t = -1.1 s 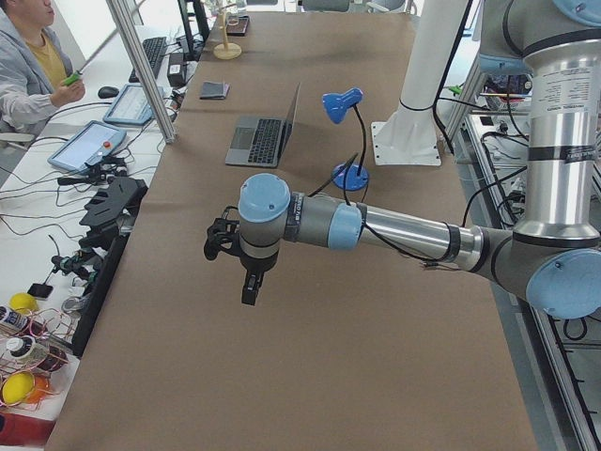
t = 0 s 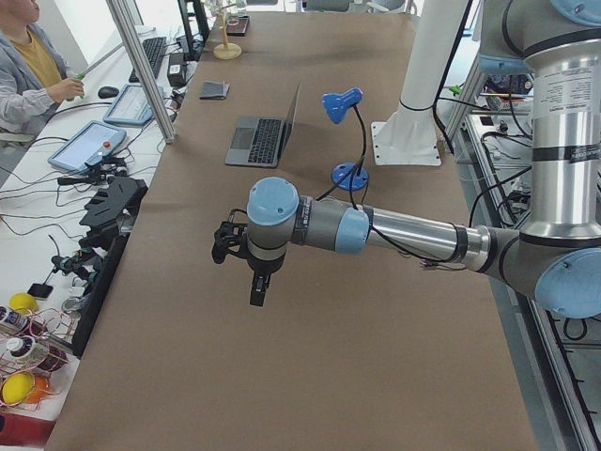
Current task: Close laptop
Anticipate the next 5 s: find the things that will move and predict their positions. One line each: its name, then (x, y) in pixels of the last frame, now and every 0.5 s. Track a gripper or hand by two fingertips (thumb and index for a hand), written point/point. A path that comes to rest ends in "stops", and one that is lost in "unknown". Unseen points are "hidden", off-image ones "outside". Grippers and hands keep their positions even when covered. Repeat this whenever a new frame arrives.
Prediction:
left gripper: (256, 305)/(257, 303) (257, 305)/(258, 302) (270, 261)/(272, 258) (284, 212)/(287, 210) (299, 163)/(302, 161) (302, 149)/(306, 148) (304, 141)/(308, 139) (304, 133)/(309, 131) (294, 129)/(298, 127) (279, 129)/(284, 127) (260, 132)/(265, 131)
right gripper: outside outside outside outside (316, 54)/(318, 52) (314, 61)/(317, 59) (312, 69)/(316, 68) (310, 76)/(314, 75) (303, 75)/(307, 75) (289, 77)/(292, 76) (266, 82)/(270, 80)
hand on the left: (77, 81)/(84, 88) (65, 94)/(68, 98) (58, 104)/(61, 108) (51, 114)/(55, 118) (44, 124)/(49, 128) (35, 109)/(43, 112) (27, 91)/(38, 92) (19, 75)/(34, 74) (17, 76)/(31, 74) (17, 77)/(30, 73) outside

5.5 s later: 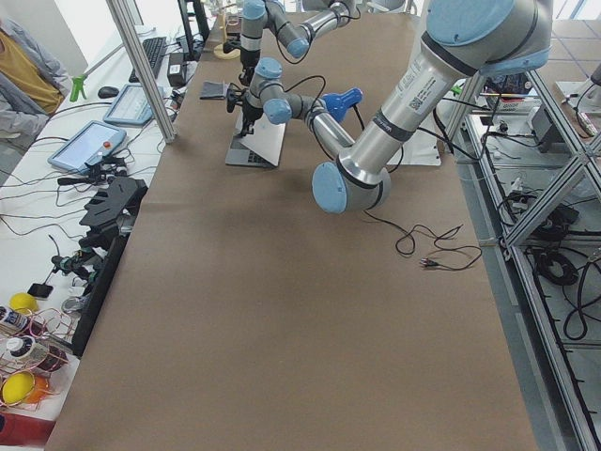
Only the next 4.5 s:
left gripper: (241, 136)/(246, 134) (237, 146)/(242, 144) (234, 155)/(238, 153) (237, 168)/(236, 165) (241, 188)/(236, 183) (248, 245)/(246, 240) (254, 292)/(254, 287) (254, 300)/(253, 295) (247, 295)/(248, 290) (242, 290)/(243, 287)
right gripper: (243, 86)/(247, 85) (239, 93)/(243, 91) (236, 96)/(240, 94) (256, 53)/(259, 52) (273, 17)/(275, 15) outside outside outside outside outside
hand on the left: outside outside outside outside (61, 95)/(66, 96) (58, 103)/(62, 105) (56, 106)/(61, 108) (61, 92)/(68, 93) (67, 86)/(74, 90) (72, 82)/(79, 88)

